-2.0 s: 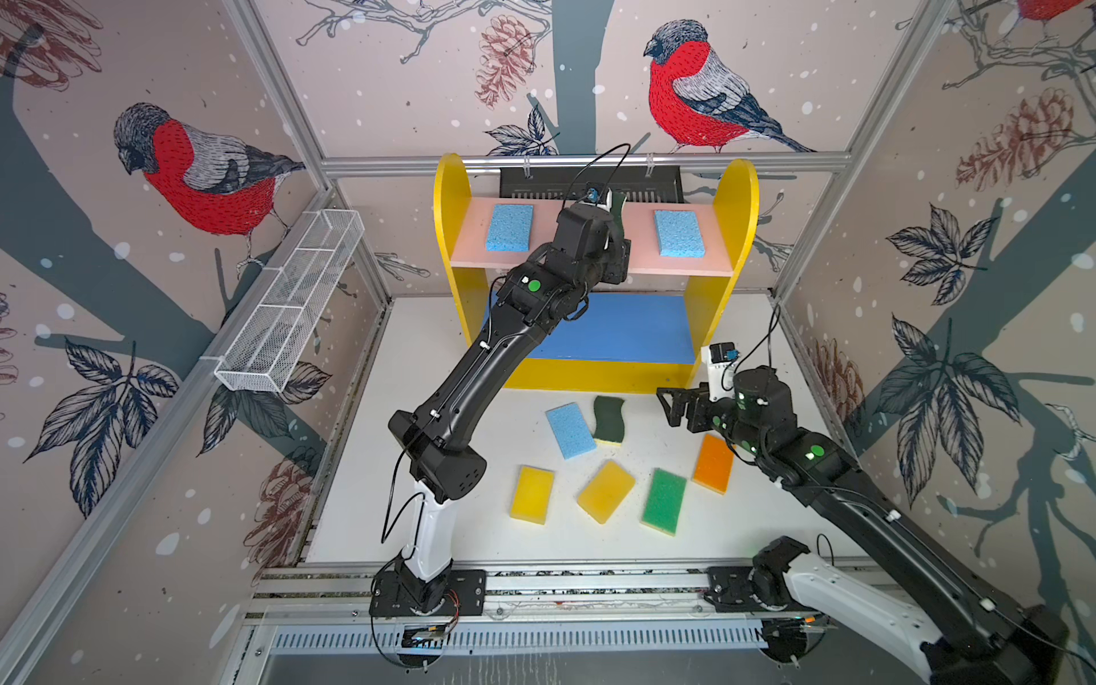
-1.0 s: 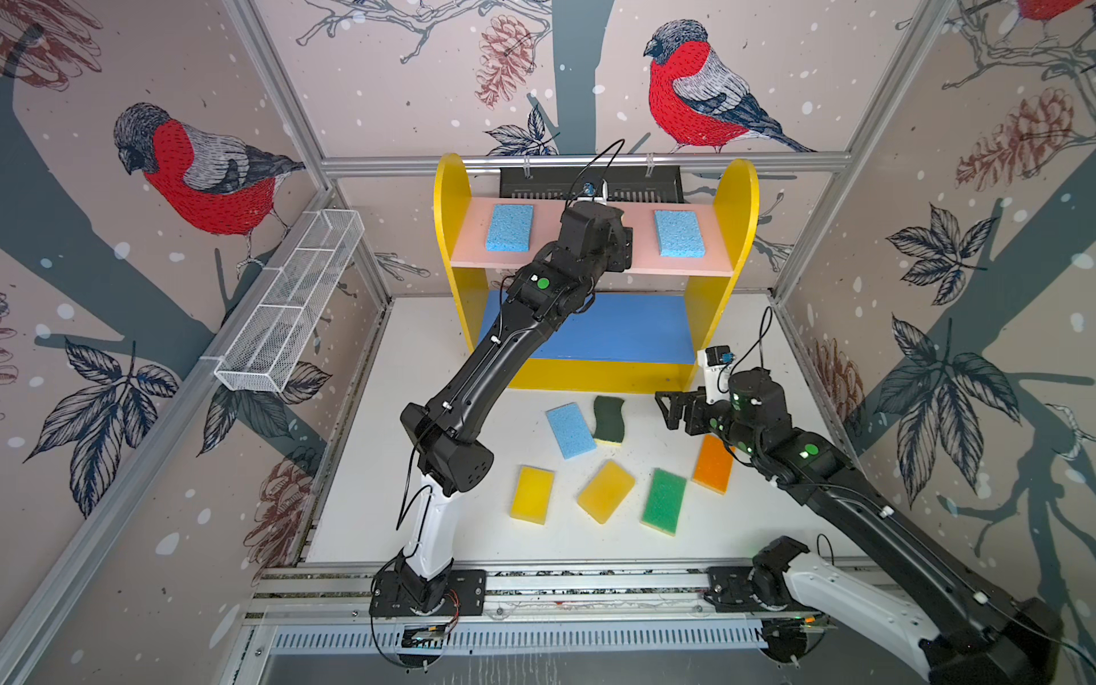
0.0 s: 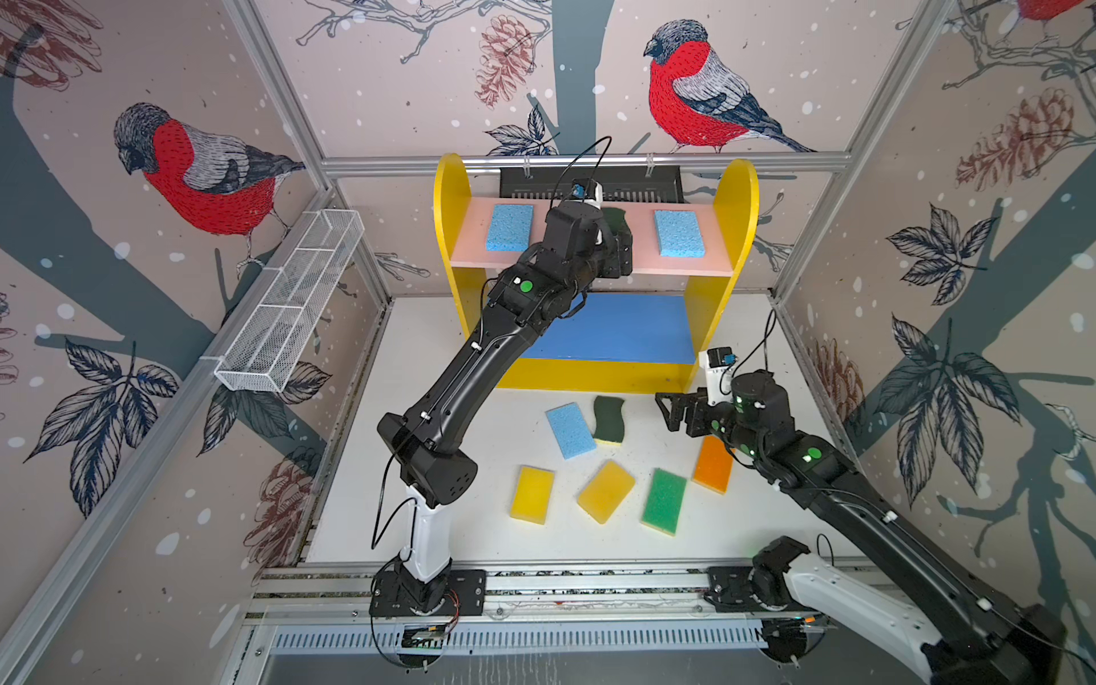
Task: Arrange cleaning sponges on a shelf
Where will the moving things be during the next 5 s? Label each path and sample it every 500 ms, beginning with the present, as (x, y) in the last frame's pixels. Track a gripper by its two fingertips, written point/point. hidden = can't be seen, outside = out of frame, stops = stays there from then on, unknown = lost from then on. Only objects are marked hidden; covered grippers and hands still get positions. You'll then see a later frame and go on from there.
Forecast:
robot's left gripper: (589, 238)/(630, 238) (588, 244)/(632, 247) (592, 244)/(637, 248) (589, 241)/(629, 244) (592, 242)/(636, 247) (578, 259)/(623, 266) (540, 302)/(585, 308) (504, 384)/(545, 386) (499, 445)/(536, 445) (501, 480)/(536, 480) (506, 500)/(544, 504)
robot's right gripper: (656, 395)/(696, 390) (657, 395)/(696, 390) (657, 395)/(696, 390) (657, 395)/(696, 391) (657, 395)/(696, 391) (657, 395)/(696, 391) (657, 394)/(696, 393) (660, 410)/(697, 416) (656, 428)/(691, 438) (656, 439)/(692, 448) (651, 438)/(687, 446)

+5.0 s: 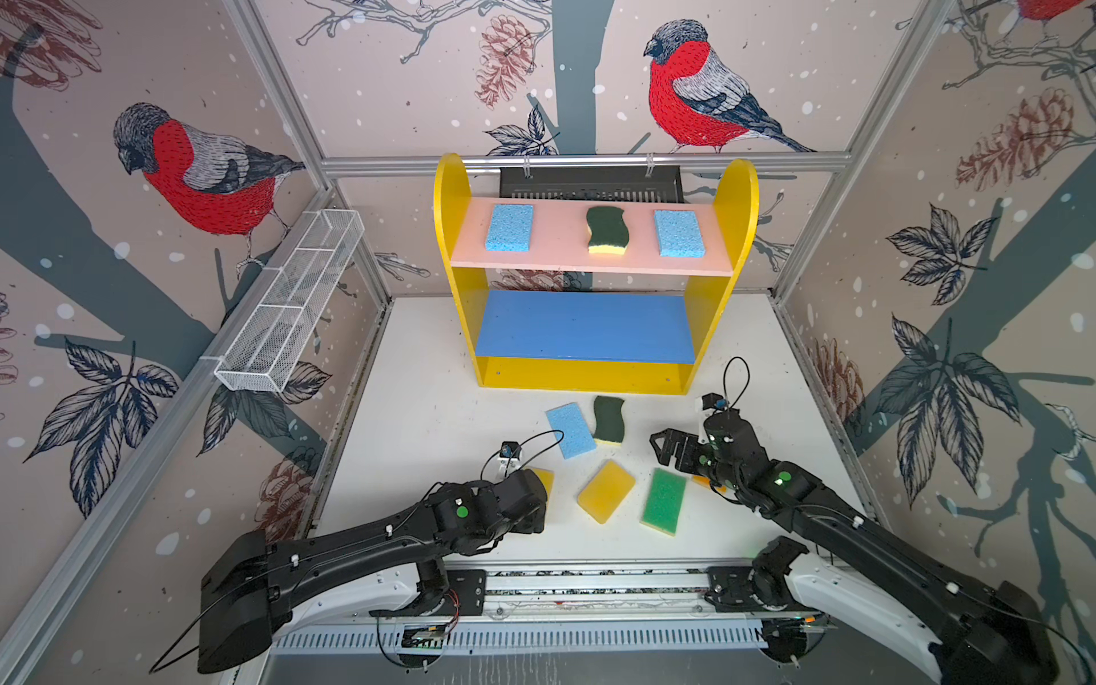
yellow rectangular sponge: (533, 493) (533, 493) (533, 493) (533, 493) (533, 493) (533, 493) (535, 492) (539, 489) (538, 486) (532, 473) (527, 428)
robot's left gripper: (506, 500)/(543, 503) (506, 512)/(546, 517) (513, 505)/(554, 513) (510, 505)/(551, 514) (514, 504)/(553, 512) (517, 505)/(553, 512) (517, 508)/(553, 516) (520, 505)/(556, 513) (526, 505)/(556, 510) (516, 497)/(547, 501) (510, 444)/(541, 446)

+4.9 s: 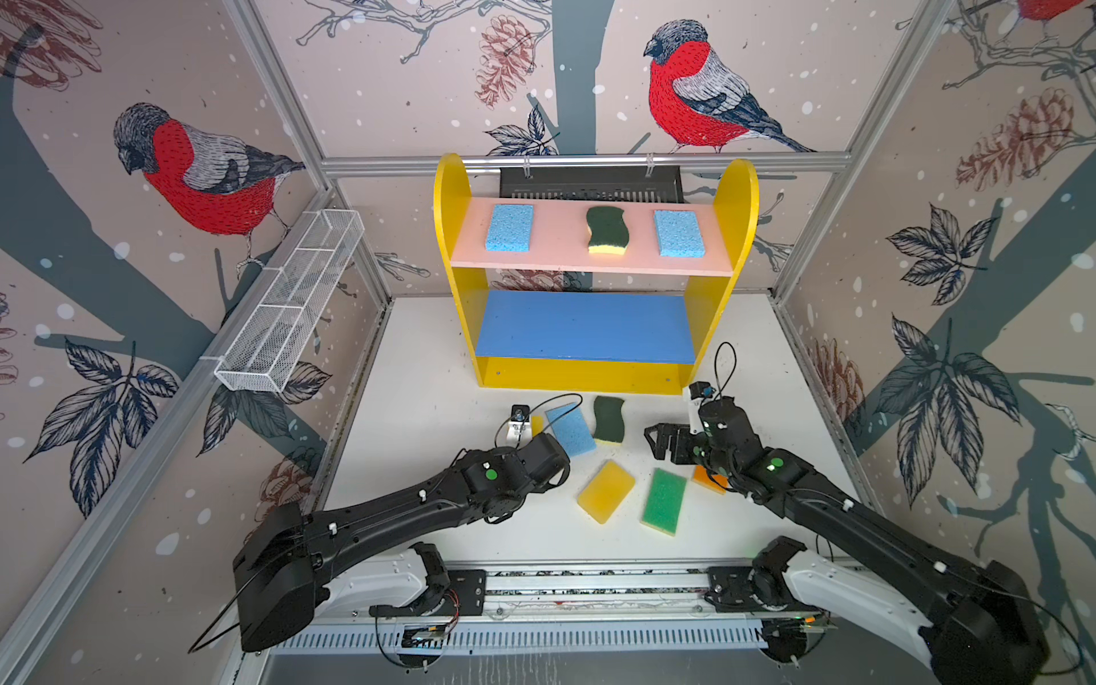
yellow rectangular sponge: (529, 438) (517, 387) (512, 347) (515, 330) (515, 323) stops
robot's left gripper: (510, 457)/(541, 459) (502, 403)/(532, 406) (495, 365)/(524, 368) (500, 343)/(528, 347) (498, 339)/(526, 342) stops
robot's right gripper: (646, 431)/(683, 432) (636, 419)/(673, 418) (625, 407)/(661, 403) (613, 408)/(648, 398) (605, 406)/(641, 395) (599, 402)/(635, 390) stops

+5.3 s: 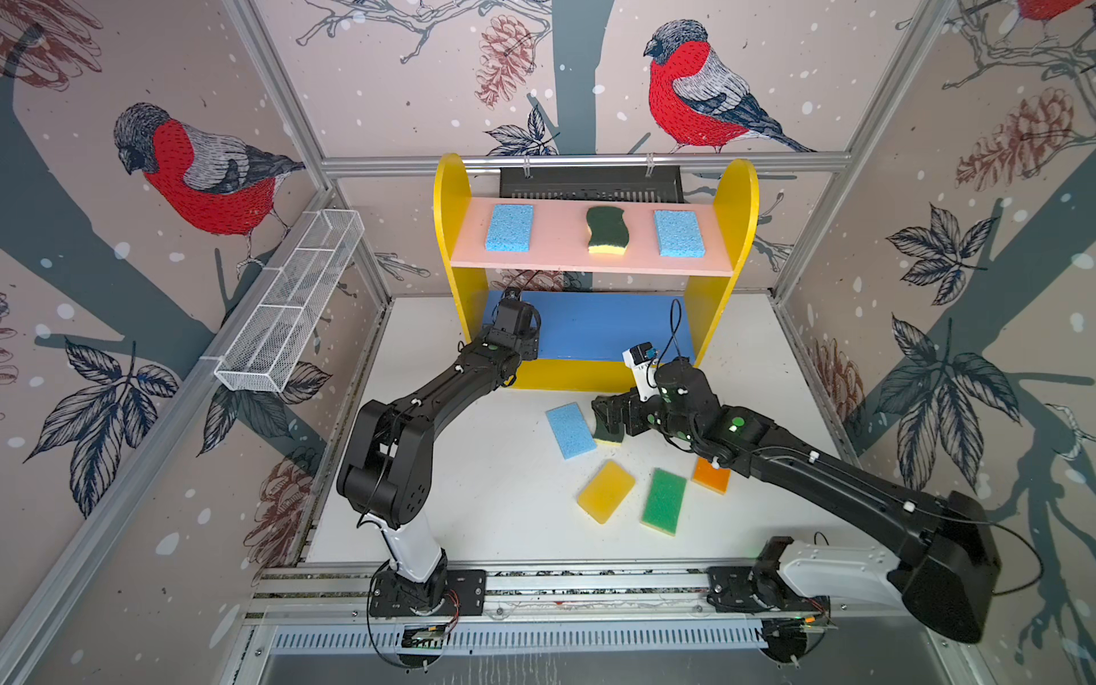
robot's left gripper: (496, 332)/(527, 335) (496, 333)/(527, 336) (490, 330)/(524, 332) (480, 350)/(516, 351) (474, 375)/(511, 374) (482, 402)/(517, 400) (489, 419)/(523, 417) stops
robot's right gripper: (592, 404)/(629, 391) (593, 404)/(629, 391) (595, 404)/(631, 391) (600, 411)/(637, 400) (607, 419)/(646, 415) (617, 426)/(657, 428) (625, 438)/(665, 443) (610, 434)/(651, 439) (592, 430)/(633, 434) stops

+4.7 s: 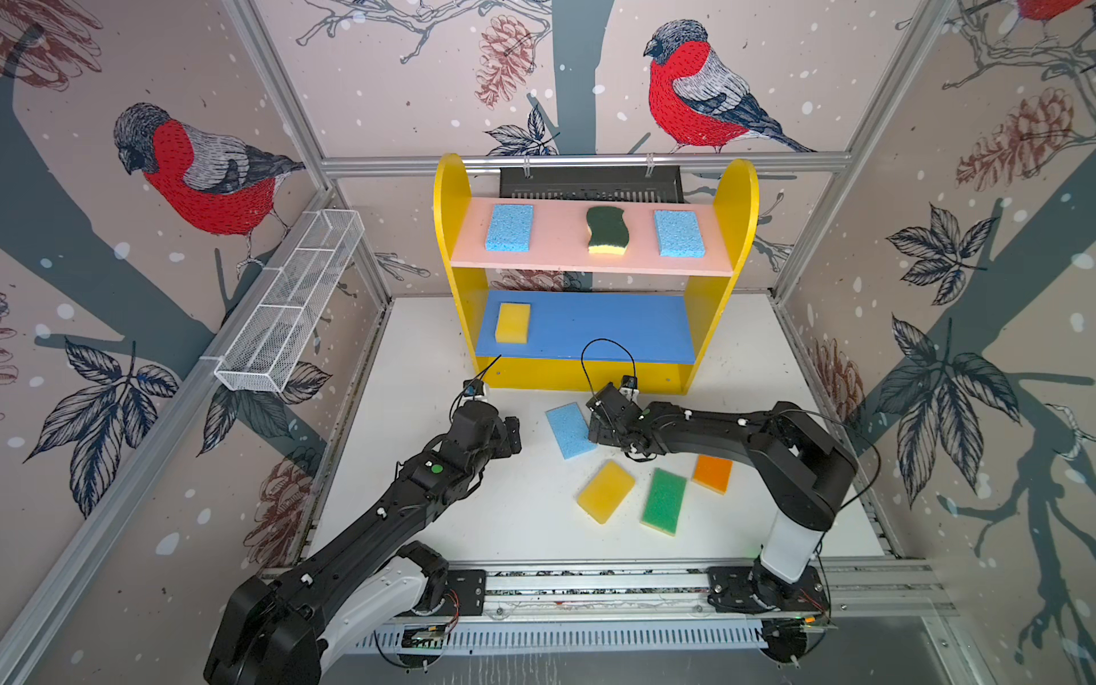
dark green and yellow scouring sponge: hidden hidden hidden hidden hidden (606, 404) (603, 382) (598, 363) (593, 349) (590, 335) (589, 325)
robot's right gripper: (595, 426)/(634, 431) (600, 430)/(635, 433) (601, 429)/(631, 431) (602, 431)/(628, 432) (599, 432)/(626, 432) (600, 421)/(627, 421) (595, 399)/(623, 400) (589, 382)/(618, 383) (587, 367)/(615, 368) (583, 355)/(611, 358) (580, 344)/(607, 347)

